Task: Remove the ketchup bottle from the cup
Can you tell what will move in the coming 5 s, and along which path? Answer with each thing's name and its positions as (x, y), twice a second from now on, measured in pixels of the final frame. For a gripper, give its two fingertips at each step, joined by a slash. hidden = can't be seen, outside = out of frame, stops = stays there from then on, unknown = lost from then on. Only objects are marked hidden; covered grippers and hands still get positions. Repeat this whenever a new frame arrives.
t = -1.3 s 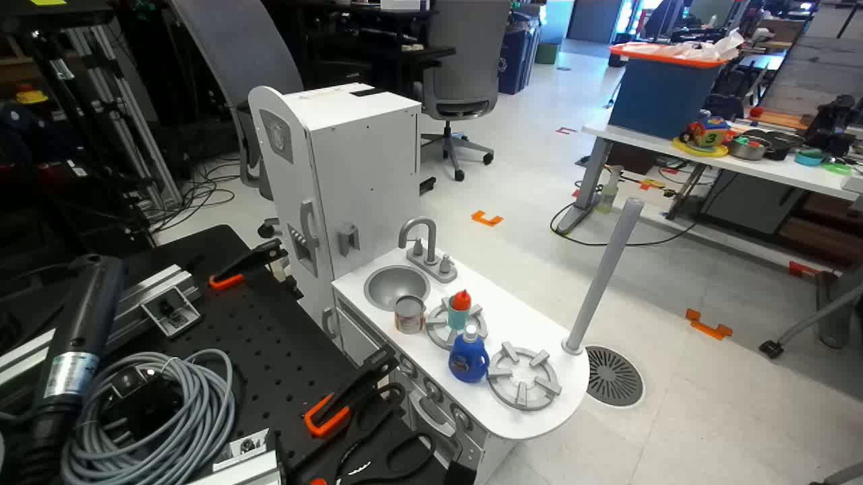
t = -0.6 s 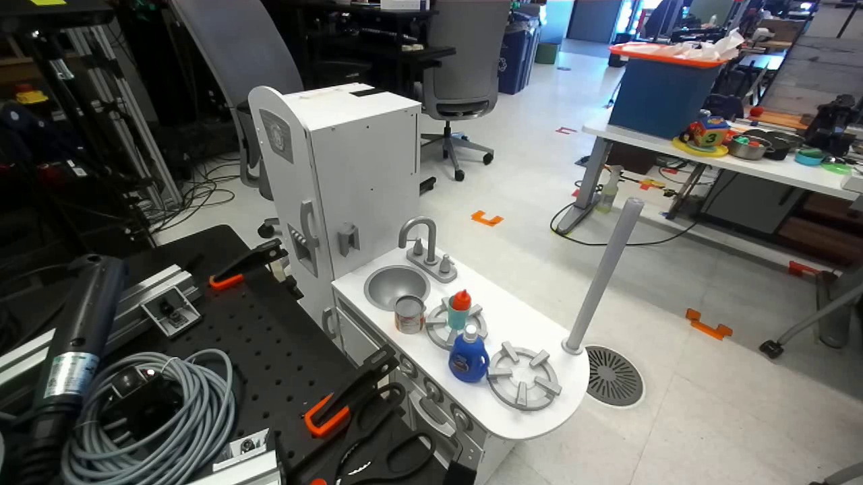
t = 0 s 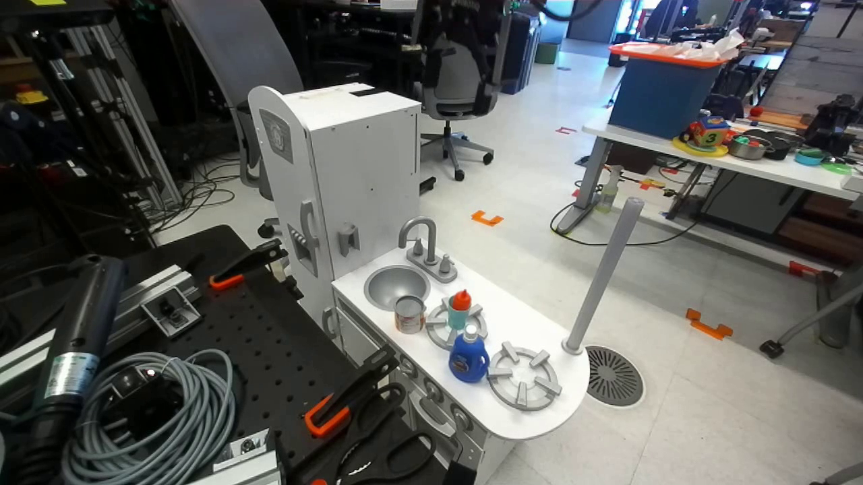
red ketchup bottle: (458, 310) (458, 310) (458, 310) (458, 310) (458, 310) (458, 310) (458, 310) (457, 308) (455, 297) (467, 271) (498, 264)
gripper: (476, 111)/(430, 86) (499, 208)/(465, 183) (493, 278)/(467, 253) (480, 308)/(455, 284) (474, 307)/(449, 283) (477, 297)/(452, 273) (472, 306)/(449, 281) (466, 303)/(454, 289) (460, 294)/(451, 283) (467, 263)/(458, 251) (513, 253)/(505, 240)

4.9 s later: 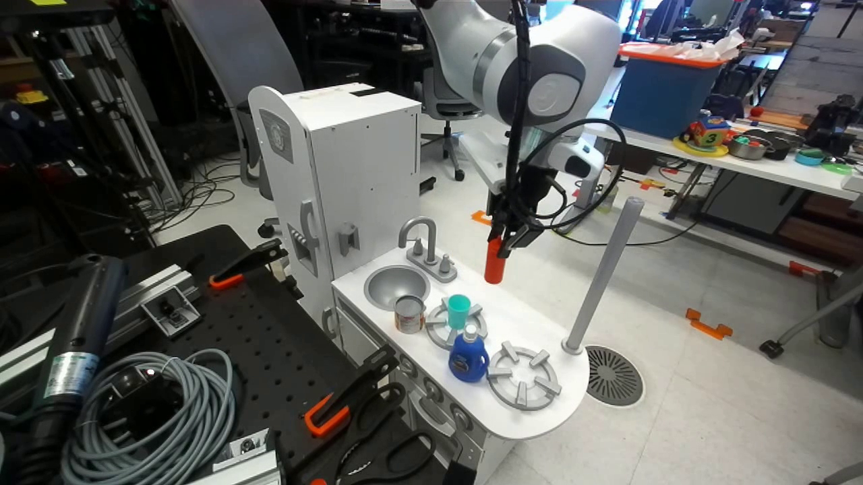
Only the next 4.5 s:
red ketchup bottle: (495, 260) (505, 276) (515, 291) (508, 300) (508, 306) (508, 312) (498, 319) (498, 326) stops
gripper: (499, 256)/(491, 243) (533, 262)/(526, 249) (520, 289)/(513, 276) (513, 298)/(506, 285) (513, 304)/(506, 291) (513, 308)/(506, 296) (502, 314)/(496, 301) (502, 320)/(496, 307) (498, 320)/(493, 308) (502, 331)/(491, 304)

